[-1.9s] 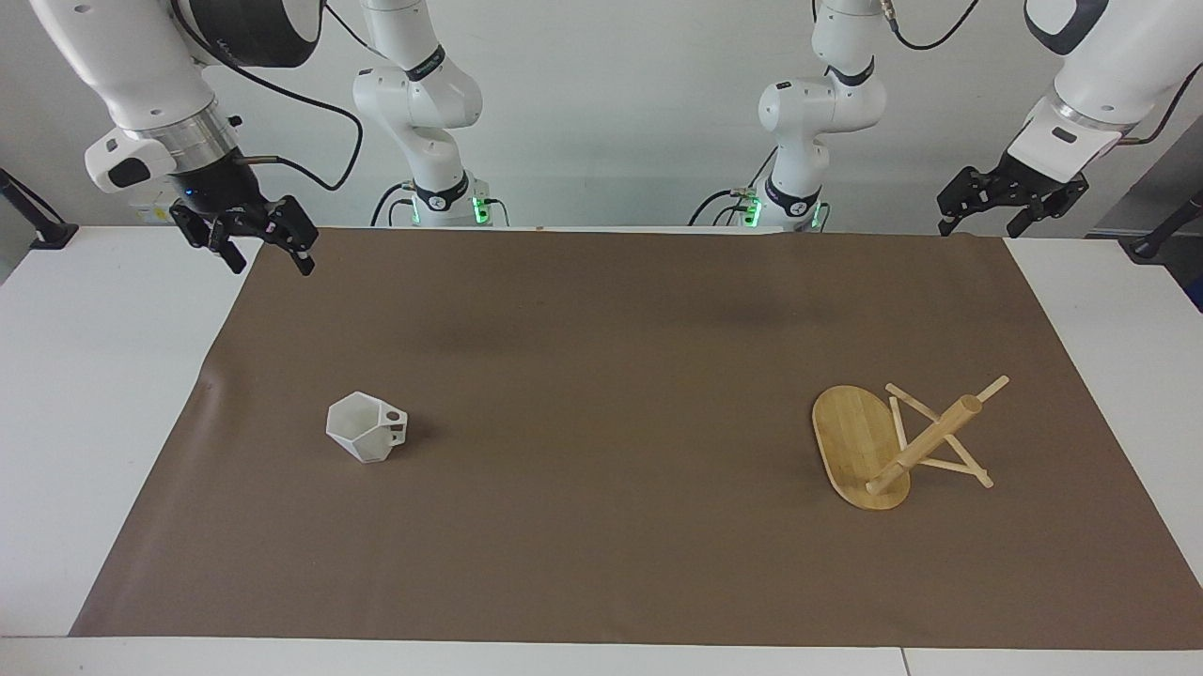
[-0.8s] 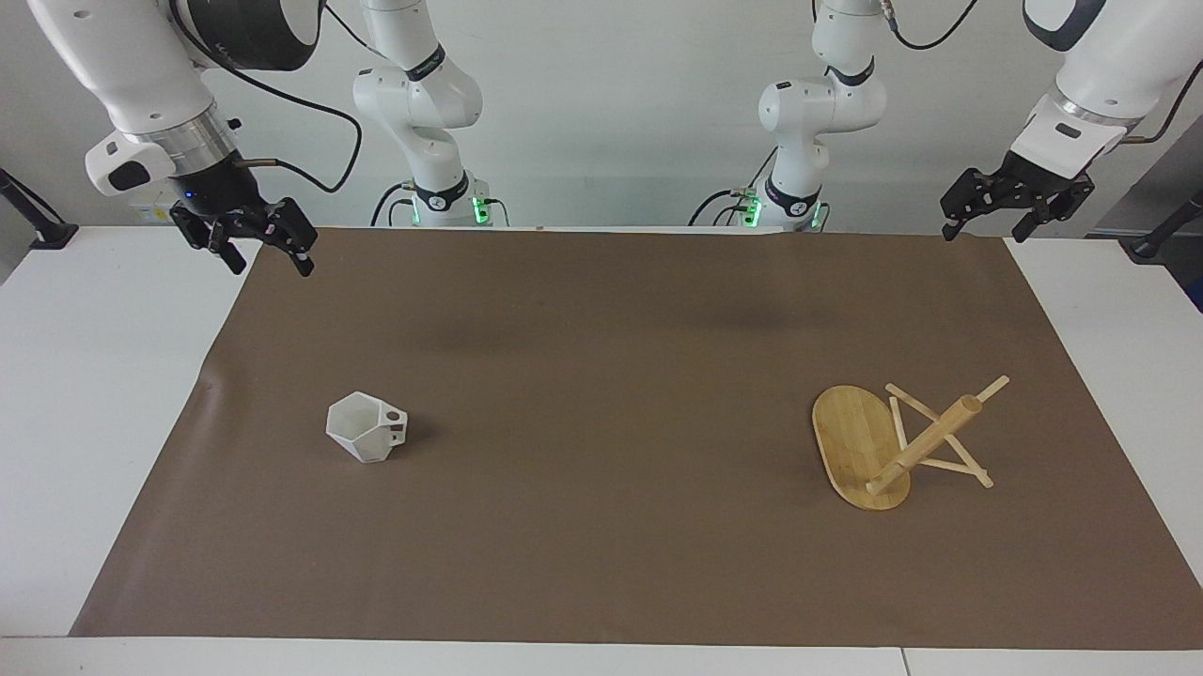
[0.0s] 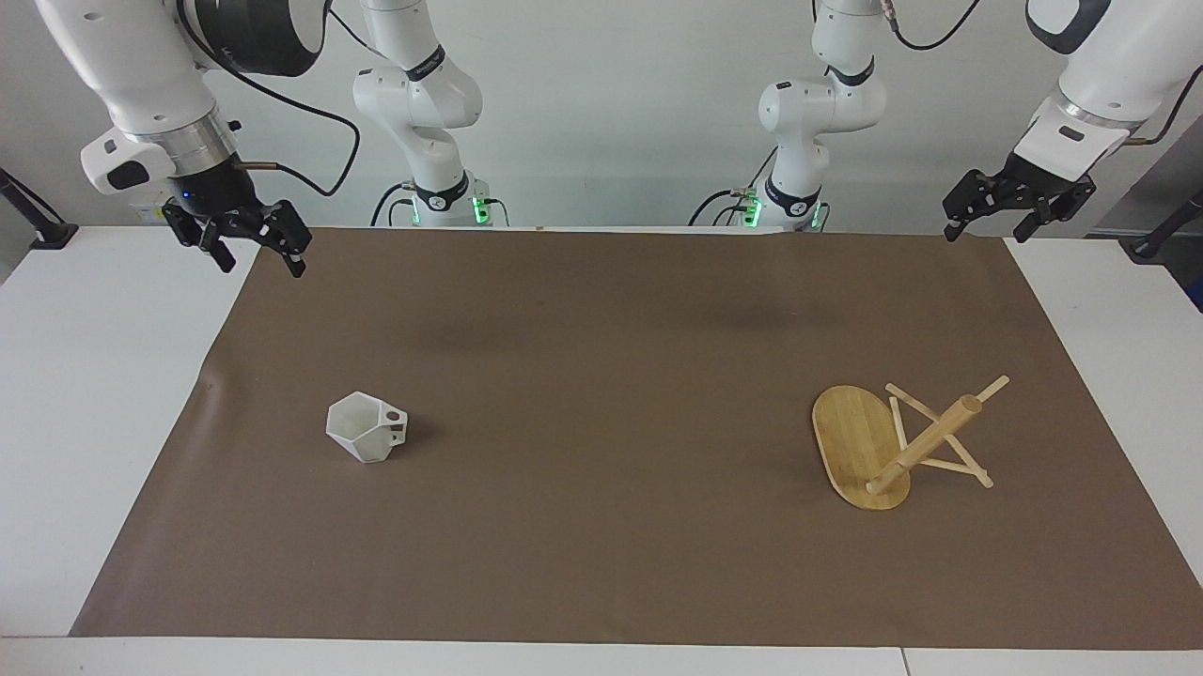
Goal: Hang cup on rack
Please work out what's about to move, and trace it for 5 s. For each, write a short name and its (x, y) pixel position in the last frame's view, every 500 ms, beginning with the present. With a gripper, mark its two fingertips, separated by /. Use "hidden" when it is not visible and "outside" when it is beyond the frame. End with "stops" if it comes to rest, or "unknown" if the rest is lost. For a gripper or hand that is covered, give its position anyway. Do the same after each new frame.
robot's right gripper: (232, 268)/(298, 272) (232, 268)/(298, 273) (236, 270)/(300, 274) (234, 277)/(298, 282) (229, 284)/(293, 289) (232, 301)/(296, 306) (257, 366)/(318, 370) (293, 404)/(352, 407) (304, 411)/(360, 413) stops

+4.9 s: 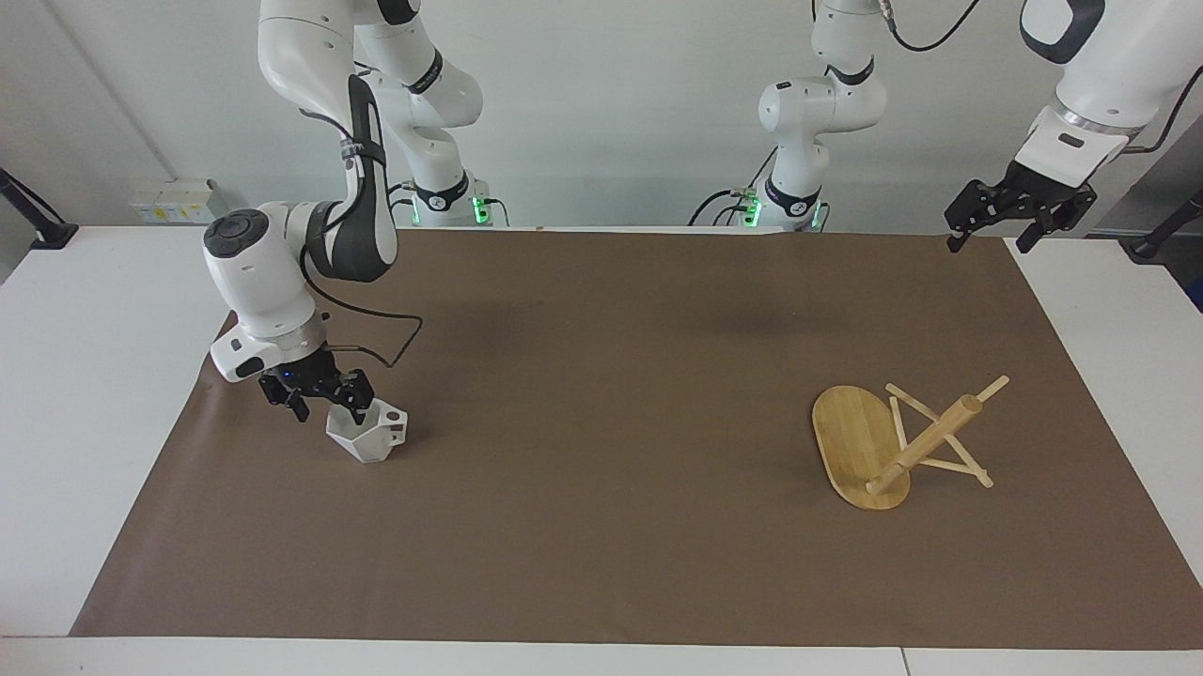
white hexagonal cup: (367, 426) (367, 426) (367, 429) (367, 430) (361, 419) (352, 402) (339, 372) (328, 328) (320, 282) (343, 270) (418, 252)
robot's right gripper: (307, 419)/(360, 421) (316, 423)/(354, 425) (332, 426)/(342, 426) (336, 426)/(338, 426) (333, 418)/(335, 418) (320, 400)/(323, 400) (304, 370)/(306, 370) (291, 316)/(294, 316) (282, 273)/(284, 273) (298, 262)/(300, 262) (380, 252)/(382, 251)

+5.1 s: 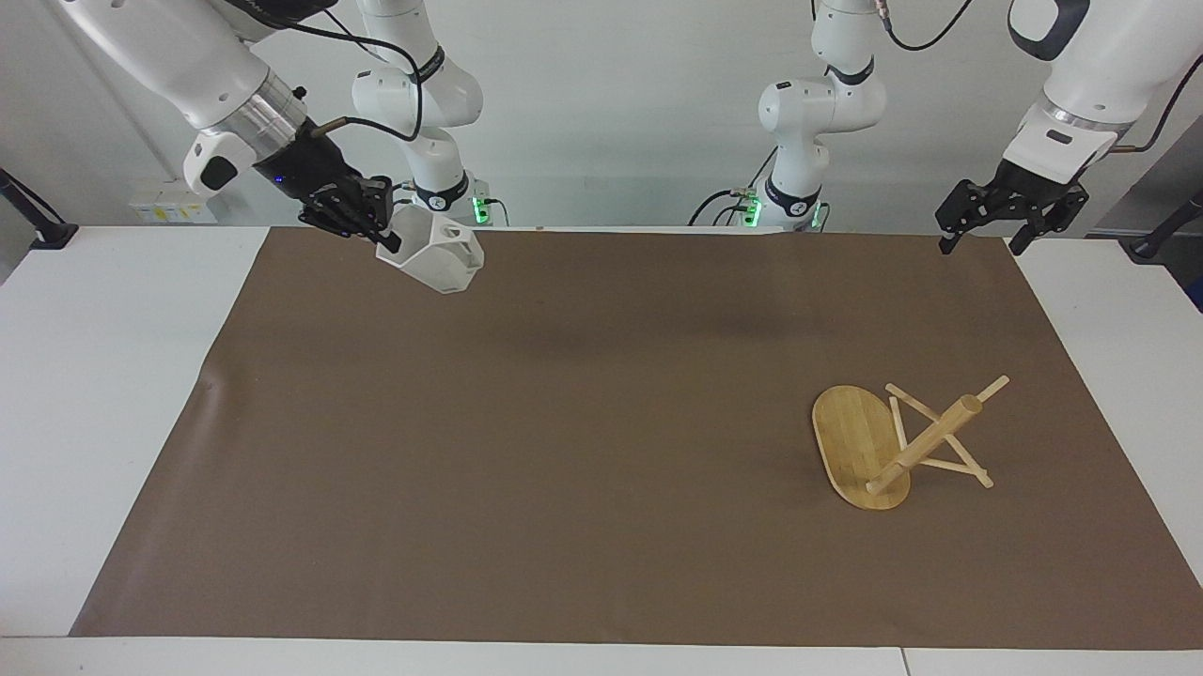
white hexagonal cup: (430, 250) (523, 236) (589, 222) (648, 212) (717, 206) (741, 205) (752, 203) stops
robot's left gripper: (949, 249)/(1015, 249) (934, 251)/(994, 248) (877, 258)/(908, 242) (854, 267)/(843, 231) (853, 275)/(821, 230) (837, 282)/(803, 236) (834, 283)/(798, 234) (816, 276)/(785, 226) (805, 260)/(779, 208) (803, 251)/(775, 197) (796, 250)/(770, 196)
robot's right gripper: (395, 248)/(397, 248) (481, 238)/(484, 237) (554, 221)/(557, 220) (621, 211)/(624, 210) (678, 208)/(680, 207) (702, 206)/(704, 205) (714, 203)/(716, 203) stops

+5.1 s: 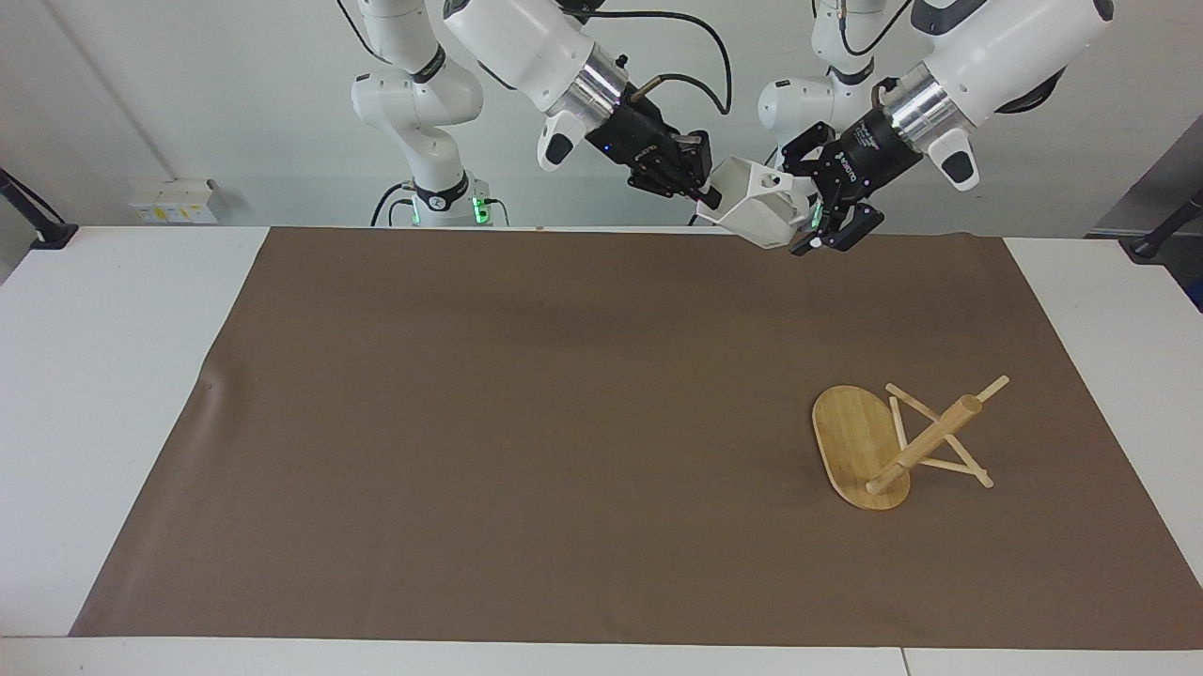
white hexagonal cup: (754, 203) (754, 203) (754, 203) (752, 203) (748, 205) (752, 210) (775, 231) (819, 254) (841, 288) (844, 311) (852, 350)
robot's left gripper: (795, 250)/(769, 196) (782, 248)/(758, 195) (779, 248)/(759, 206) (779, 248)/(759, 206) (776, 248)/(755, 205) (779, 252)/(758, 209) (804, 273)/(778, 231) (851, 289)/(814, 249) (872, 309)/(831, 272) (874, 325)/(833, 290) (876, 355)/(834, 325)
robot's right gripper: (715, 204)/(717, 203) (715, 204)/(717, 204) (714, 205)/(716, 204) (714, 205)/(716, 204) (694, 208)/(732, 195) (684, 208)/(734, 189) (681, 212)/(732, 189) (661, 230)/(715, 200) (627, 257)/(684, 225) (555, 298)/(616, 266) (483, 326)/(546, 296)

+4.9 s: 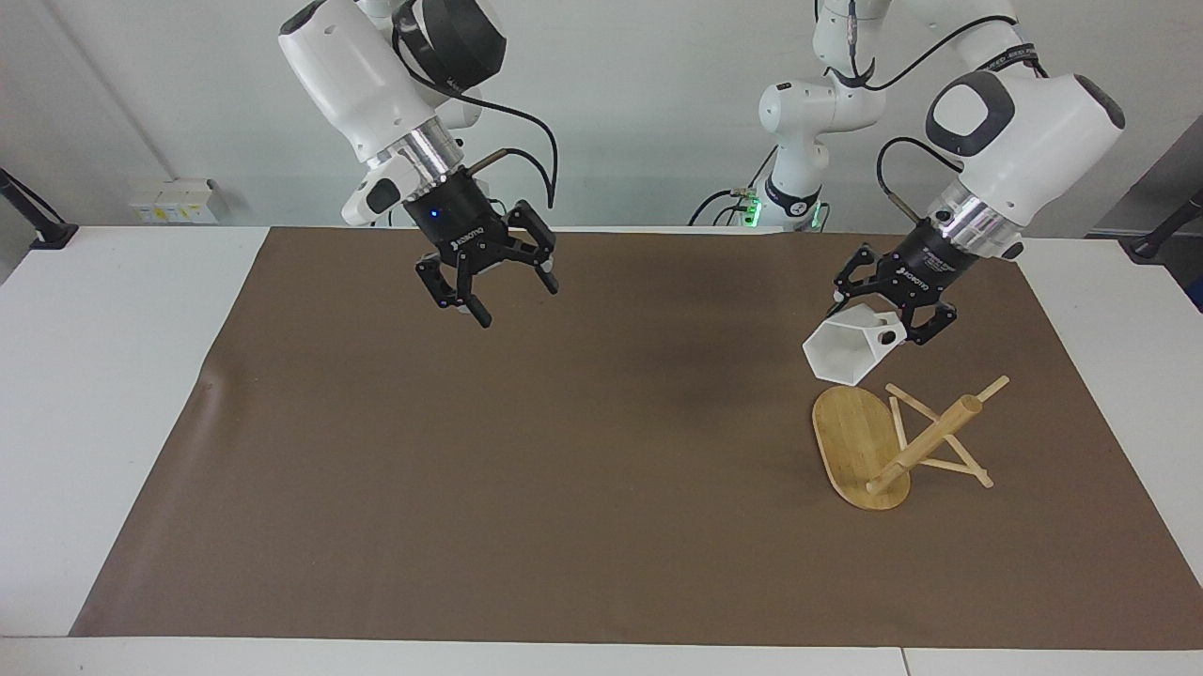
white hexagonal cup: (851, 346) (857, 378) (865, 393) (866, 404) (870, 412) (880, 418) (889, 422) (897, 427) stops
robot's left gripper: (876, 349)/(834, 318) (877, 377)/(834, 350) (882, 389)/(838, 364) (883, 399)/(837, 377) (889, 404)/(842, 385) (899, 408)/(851, 392) (905, 410)/(857, 395) (910, 417)/(862, 403) (909, 419)/(861, 406) (915, 419)/(867, 407) (921, 417)/(861, 401)
robot's right gripper: (491, 323)/(553, 292) (422, 342)/(489, 310) (365, 331)/(431, 298) (286, 317)/(355, 291) (254, 298)/(323, 282) (240, 282)/(306, 276) (236, 265)/(301, 267) (219, 260)/(282, 264) (215, 266)/(280, 270) stops

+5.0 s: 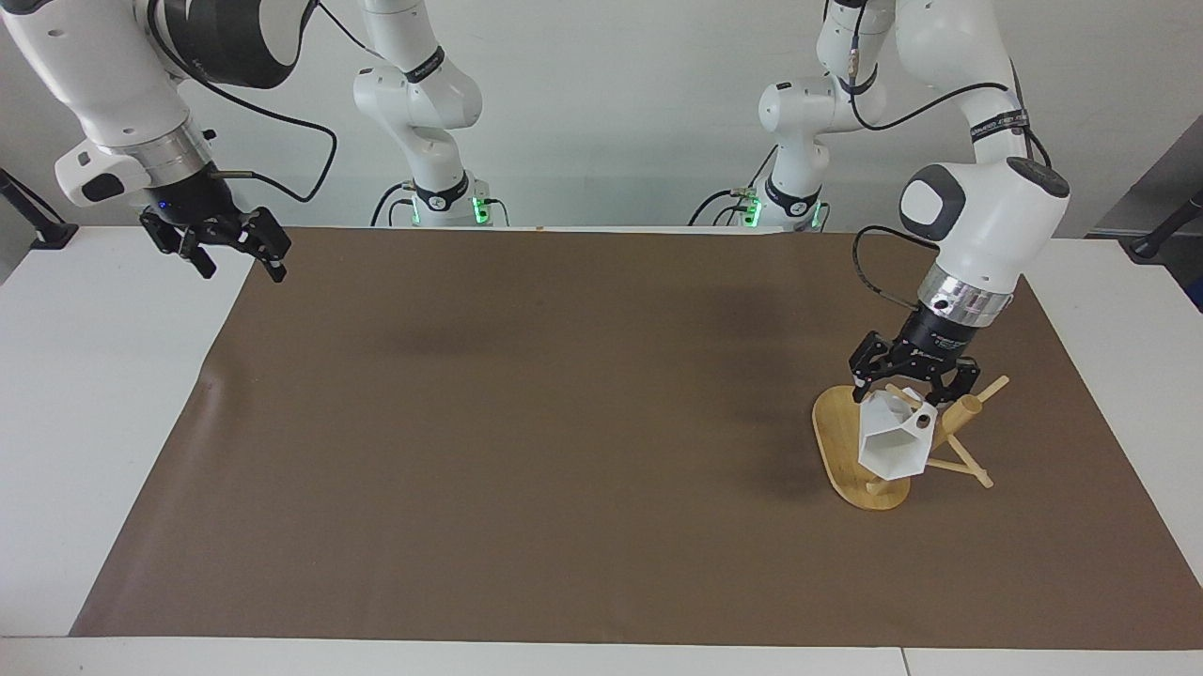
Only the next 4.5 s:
robot's left gripper: (921, 417)/(861, 401) (907, 399)/(847, 379) (916, 339)/(855, 311) (912, 337)/(866, 295) (912, 318)/(901, 274) (912, 296)/(934, 266) (933, 281)/(978, 268) (939, 254)/(1001, 252) (925, 241)/(994, 243) (926, 237)/(994, 240)

